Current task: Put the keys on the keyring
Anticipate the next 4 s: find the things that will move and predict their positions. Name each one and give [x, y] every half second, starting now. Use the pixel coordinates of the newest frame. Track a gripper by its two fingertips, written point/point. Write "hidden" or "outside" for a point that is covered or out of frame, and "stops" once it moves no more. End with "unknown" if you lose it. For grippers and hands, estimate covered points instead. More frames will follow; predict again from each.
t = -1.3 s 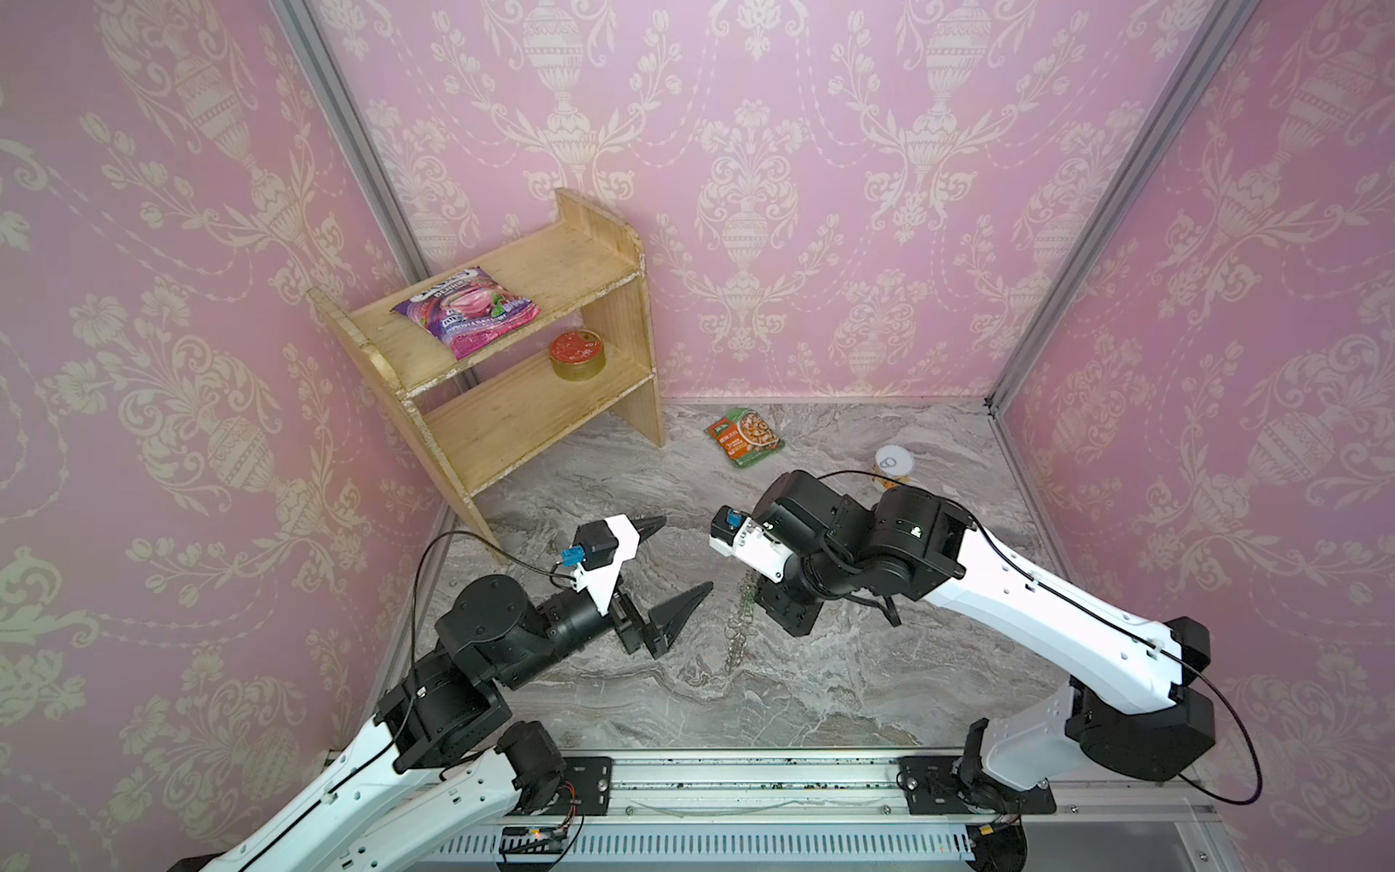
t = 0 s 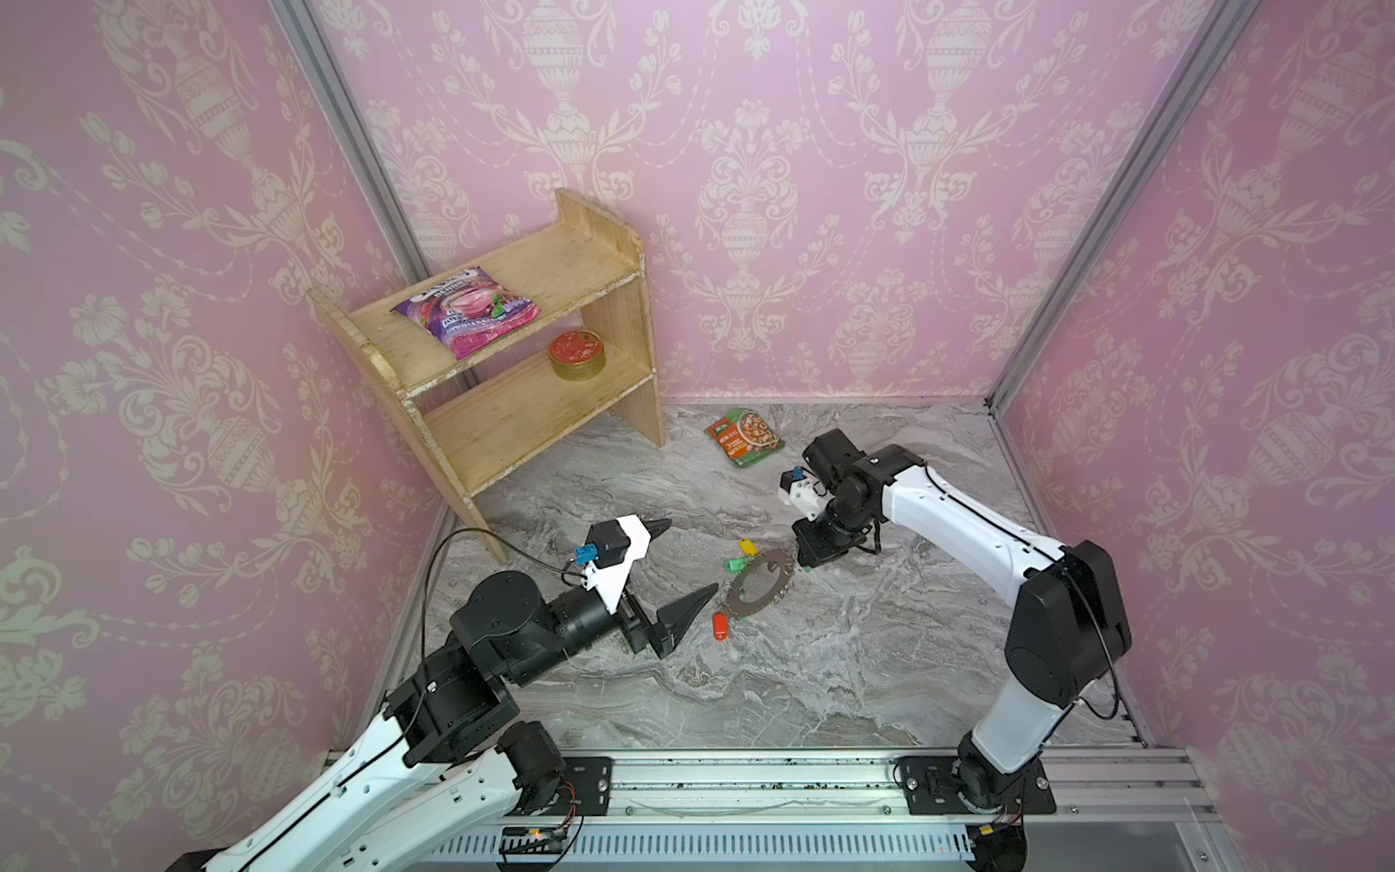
large metal keyring with tagged keys: [758, 582] [785, 595] [798, 602] stops
robot's left gripper: [672, 525]/[718, 586] [676, 525]/[721, 586] [678, 529]/[723, 589] [668, 515]/[722, 561] [603, 504]/[663, 522] [557, 527]/[614, 533] [545, 528]/[598, 530] [528, 524]/[581, 519] [532, 527]/[585, 523]
robot's right gripper: [801, 562]/[802, 561] [830, 580]/[830, 579] [856, 599]/[866, 596] [869, 573]/[897, 569] [876, 533]/[931, 529] [877, 533]/[930, 525] [866, 526]/[917, 516] [877, 529]/[929, 524] [880, 521]/[932, 518]

